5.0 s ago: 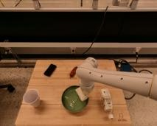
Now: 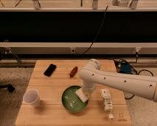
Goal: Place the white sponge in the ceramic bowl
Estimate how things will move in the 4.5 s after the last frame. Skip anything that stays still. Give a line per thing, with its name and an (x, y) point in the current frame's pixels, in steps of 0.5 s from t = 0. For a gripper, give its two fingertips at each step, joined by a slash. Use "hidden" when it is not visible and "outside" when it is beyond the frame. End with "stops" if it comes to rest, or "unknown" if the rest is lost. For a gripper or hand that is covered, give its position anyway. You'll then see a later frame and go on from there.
white sponge: (83, 95) (83, 95) (83, 95) (83, 95) (83, 95) (83, 95) (83, 95) (83, 95) (81, 96) (77, 99)
robot's right gripper: (88, 98)/(86, 97) (88, 97)/(86, 97) (88, 97)/(86, 96) (88, 97)/(86, 97) (88, 98)/(86, 97) (88, 97)/(86, 97) (88, 97)/(86, 97) (88, 97)/(86, 97) (90, 99)/(83, 97) (90, 102)/(72, 99)

